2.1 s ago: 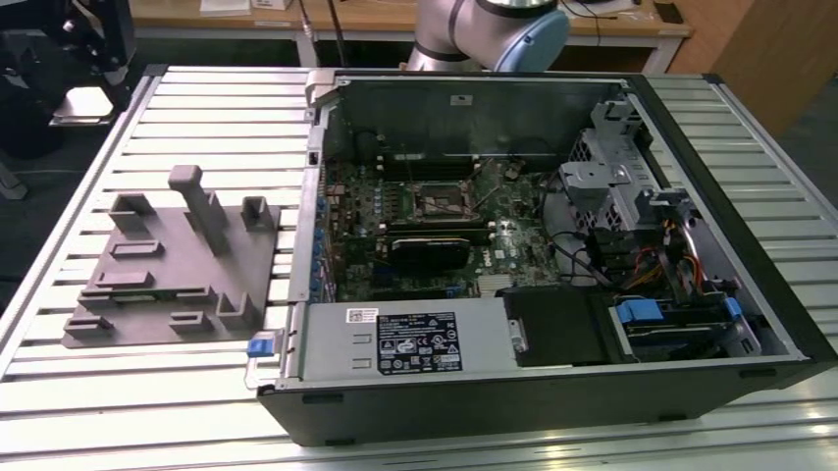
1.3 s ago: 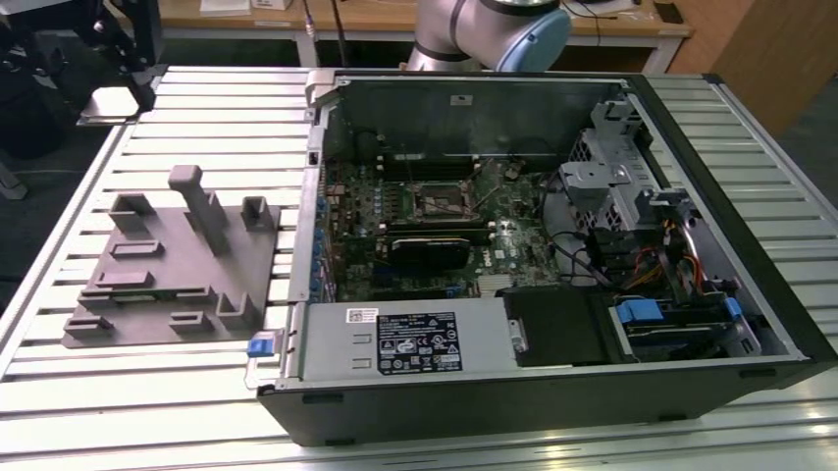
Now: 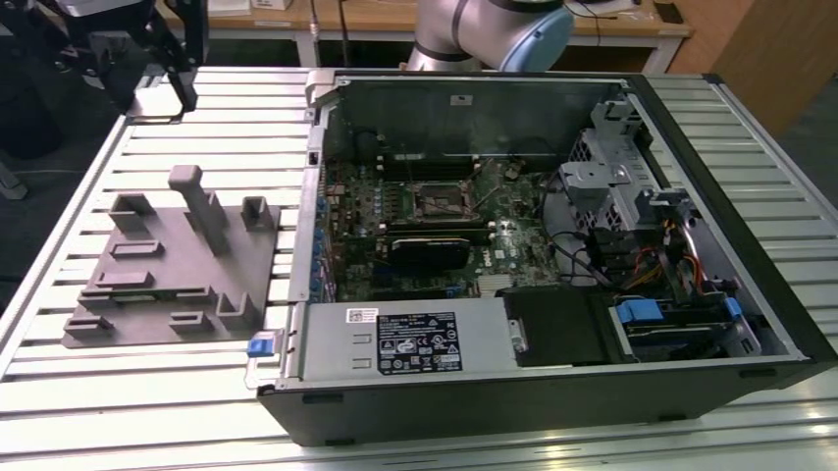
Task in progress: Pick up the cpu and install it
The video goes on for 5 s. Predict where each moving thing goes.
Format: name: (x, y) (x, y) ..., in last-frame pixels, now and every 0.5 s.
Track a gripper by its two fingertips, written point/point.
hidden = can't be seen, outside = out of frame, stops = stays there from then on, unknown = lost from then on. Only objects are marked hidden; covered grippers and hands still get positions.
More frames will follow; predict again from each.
silver square CPU: (156, 103) (170, 103) (185, 103) (200, 103) (214, 103) (230, 103) (246, 103) (263, 103) (285, 103) (303, 103) (319, 103)
gripper: (197, 124)/(146, 127) (211, 124)/(161, 127) (224, 124)/(173, 127) (237, 124)/(187, 126) (251, 124)/(202, 126) (268, 123)/(218, 126) (284, 123)/(235, 126) (300, 123)/(251, 126) (317, 123)/(268, 125) (333, 123)/(285, 125) (350, 122)/(302, 125)

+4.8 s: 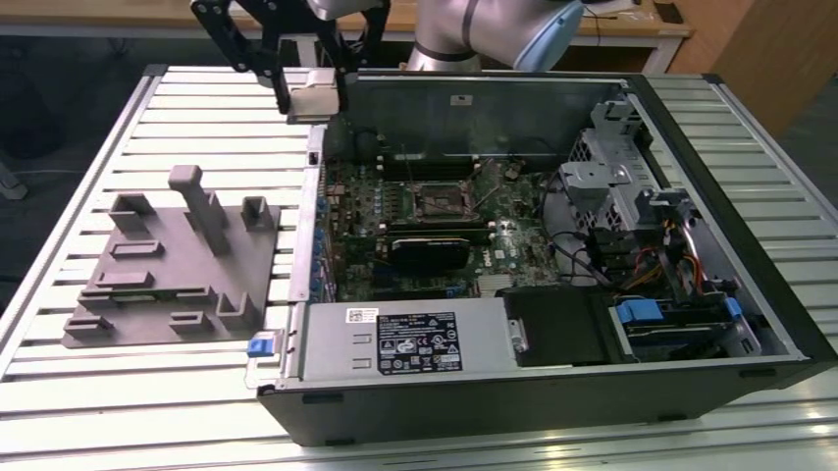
silver square CPU: (313, 103) (327, 103) (343, 103) (361, 103) (376, 103) (393, 104) (410, 104) (428, 104) (446, 105) (455, 111) (460, 119)
gripper: (343, 122)/(295, 125) (359, 122)/(311, 125) (373, 122)/(326, 125) (386, 122)/(339, 124) (401, 122)/(354, 124) (416, 122)/(369, 124) (431, 121)/(385, 124) (450, 121)/(404, 124) (468, 122)/(422, 125) (475, 129)/(431, 131) (478, 136)/(435, 139)

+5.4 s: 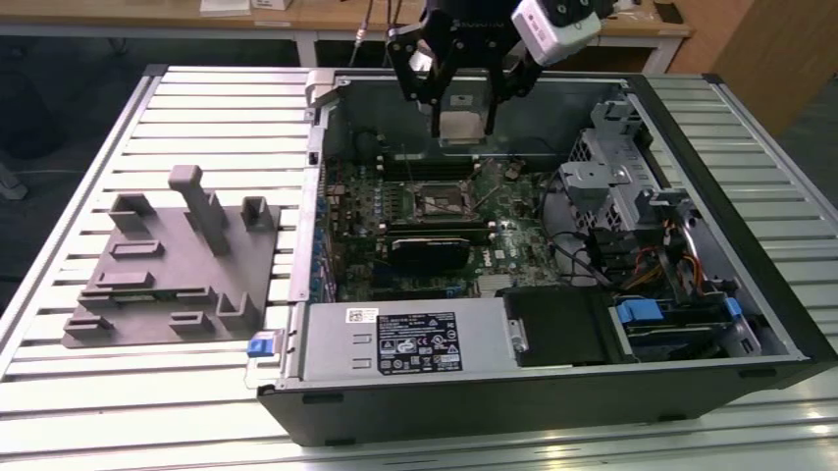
silver square CPU: (462, 127) (462, 133) (462, 138) (462, 140) (461, 142) stops
gripper: (479, 142)/(437, 144) (480, 148)/(438, 150) (480, 152)/(438, 155) (479, 155)/(438, 157) (479, 156)/(438, 158) stops

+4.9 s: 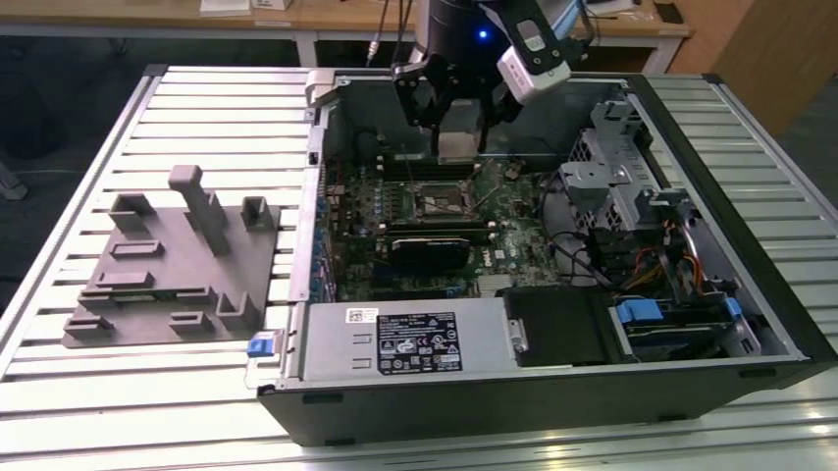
silver square CPU: (457, 147) (456, 148) (455, 151) (454, 154) (453, 156) (452, 158) (450, 160) (449, 162) stops
gripper: (474, 158)/(436, 161) (473, 159)/(435, 161) (471, 161)/(435, 163) (470, 164)/(434, 166) (468, 166)/(433, 168) (467, 168)/(432, 170) (466, 169)/(431, 171) (465, 170)/(431, 172) stops

